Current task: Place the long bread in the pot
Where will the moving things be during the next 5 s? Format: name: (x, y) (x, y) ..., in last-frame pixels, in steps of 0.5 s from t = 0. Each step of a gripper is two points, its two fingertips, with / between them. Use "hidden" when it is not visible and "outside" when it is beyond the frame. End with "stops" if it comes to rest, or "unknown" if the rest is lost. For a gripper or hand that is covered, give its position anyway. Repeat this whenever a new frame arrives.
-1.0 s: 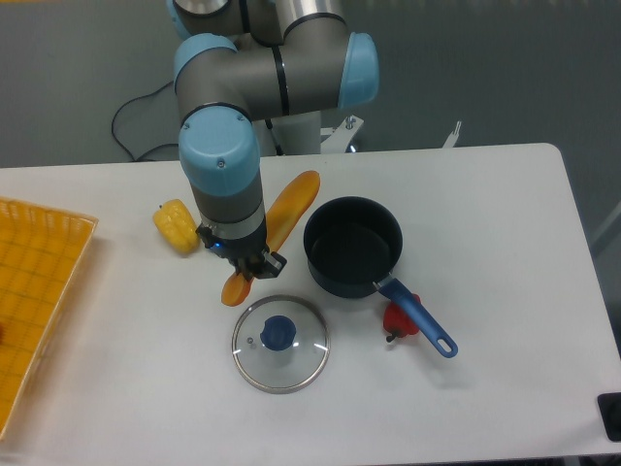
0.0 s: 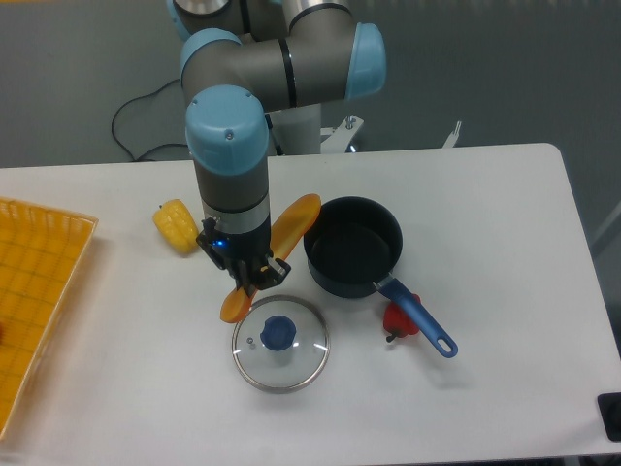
long orange bread: (271, 257) (277, 268) (275, 279) (281, 274) (291, 272) (306, 276) (306, 275) (305, 272) (306, 267) (308, 264) (313, 262)
gripper: (252, 293)/(242, 288) (259, 299)/(250, 294) (259, 308)/(249, 303) (263, 300)/(253, 294) (274, 297)/(264, 291) (287, 299)/(279, 292) (285, 298)/(277, 291) (282, 294)/(274, 285) (280, 287)/(272, 279) (286, 285)/(278, 277) (291, 281)/(283, 272)

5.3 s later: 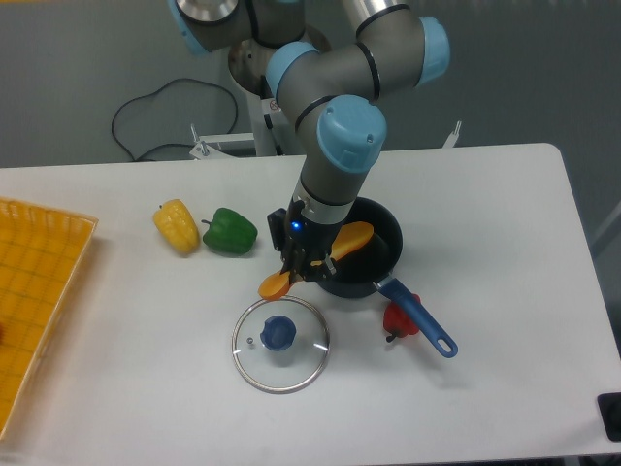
gripper: (294, 280)/(286, 271) (296, 278)/(288, 270) (294, 277)/(286, 268) (294, 275)/(286, 266) (294, 274)/(286, 264) (294, 272)/(286, 263) (300, 270)/(291, 258) (300, 267)/(291, 254) (304, 267)/(294, 251) (316, 271)/(297, 241) (327, 268)/(298, 225)

